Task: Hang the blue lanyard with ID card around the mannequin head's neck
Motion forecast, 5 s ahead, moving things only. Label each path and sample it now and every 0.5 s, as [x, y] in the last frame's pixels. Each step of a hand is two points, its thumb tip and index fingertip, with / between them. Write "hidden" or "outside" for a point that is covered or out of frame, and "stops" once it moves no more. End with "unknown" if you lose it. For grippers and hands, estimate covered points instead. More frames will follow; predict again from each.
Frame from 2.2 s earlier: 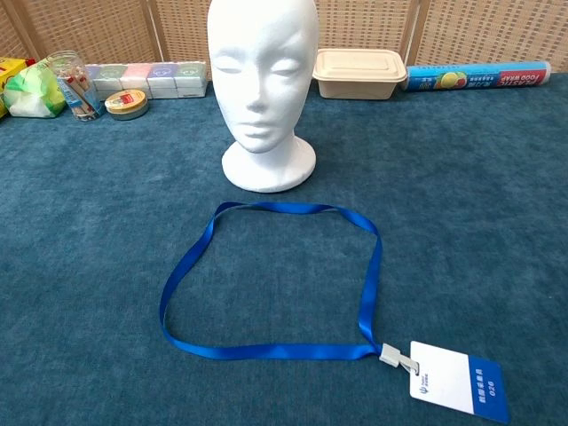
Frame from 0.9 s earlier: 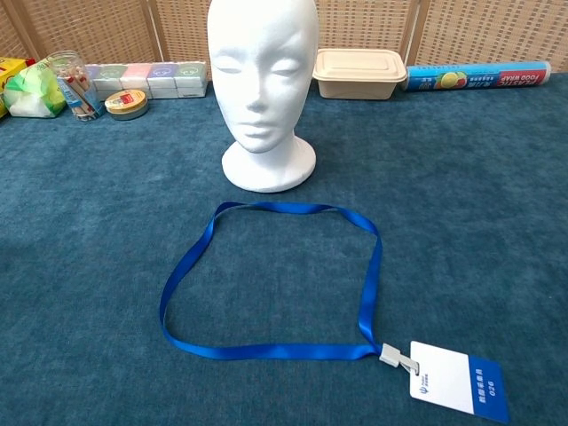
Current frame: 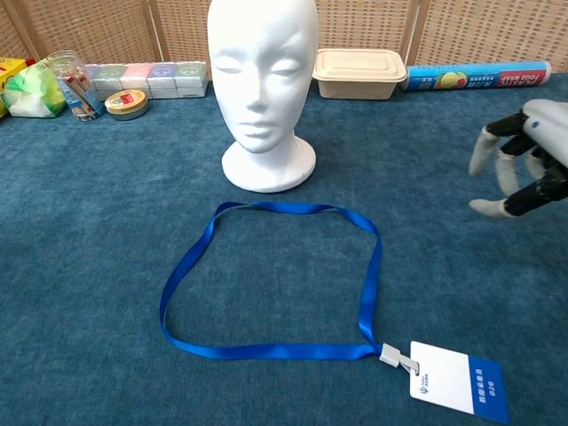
right robot hand: [471, 204]/[473, 172] [424, 216]/[426, 186] [387, 227]/[389, 199] [378, 233]/[380, 206] [370, 234]/[373, 209] [358, 222]/[360, 196] [354, 231]/[357, 207] [371, 237]/[374, 215] [376, 238]/[380, 220] [372, 236]/[376, 224] [376, 233]/[378, 225]

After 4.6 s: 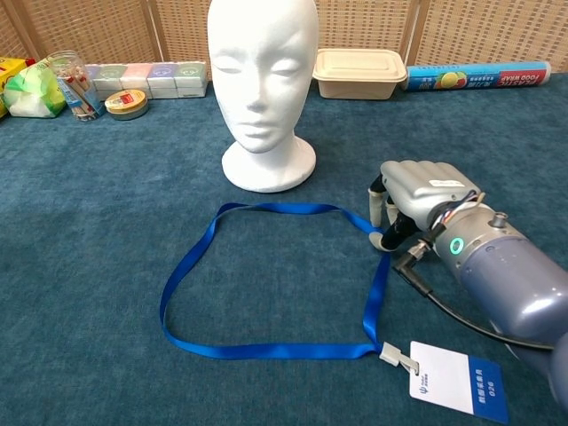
right robot hand: [372, 235]/[375, 225] [377, 233]/[379, 225] [380, 234]/[381, 226] [378, 235]/[378, 226] [372, 231]/[374, 223] [368, 223]/[373, 218] [369, 219]/[374, 213] [364, 225]/[370, 219] [372, 227]/[377, 221] [384, 228]/[389, 222] [391, 230]/[397, 225]
left robot hand: outside outside outside outside outside outside outside outside [132, 213]/[139, 182] [194, 228]/[198, 201] [227, 235]/[229, 210]

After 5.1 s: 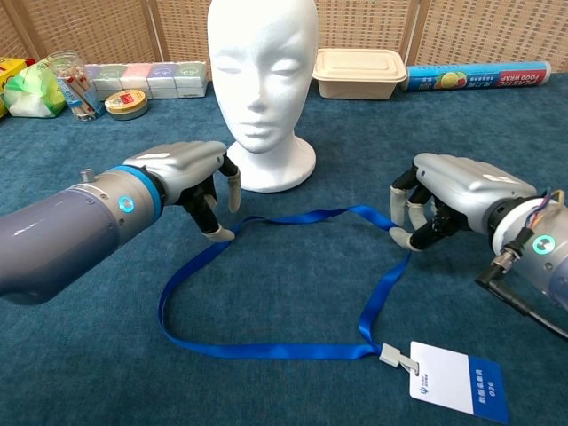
blue lanyard with ID card: [338, 311] [339, 312] [340, 313] [341, 314] [339, 312] [336, 297] [306, 181] [283, 90] [269, 62] [251, 69] [242, 69]
right robot hand: [392, 231]/[398, 225] [397, 234]/[401, 229] [399, 239]/[403, 233] [398, 242]/[403, 237] [398, 237]/[403, 232] [391, 204]/[397, 198] [406, 77]/[412, 74] [414, 1]/[421, 0] outside outside outside
left robot hand: [233, 236]/[234, 210] [243, 236]/[244, 212] [242, 233]/[241, 215] [238, 227]/[237, 217] [230, 218]/[231, 211] [213, 184]/[216, 176] outside outside outside outside outside

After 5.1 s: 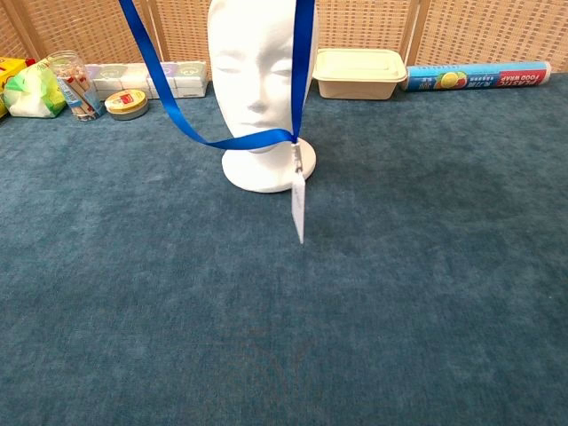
blue lanyard with ID card: [240, 69] [241, 58] [254, 60] [263, 66] [266, 74] [269, 77] [271, 84] [273, 103] [275, 131] [279, 151] [279, 154]
white foam mannequin head: [264, 87] [264, 87] [264, 87] [264, 87] [264, 87] [264, 87] [264, 87] [262, 86] [258, 84] [279, 85] [271, 83]

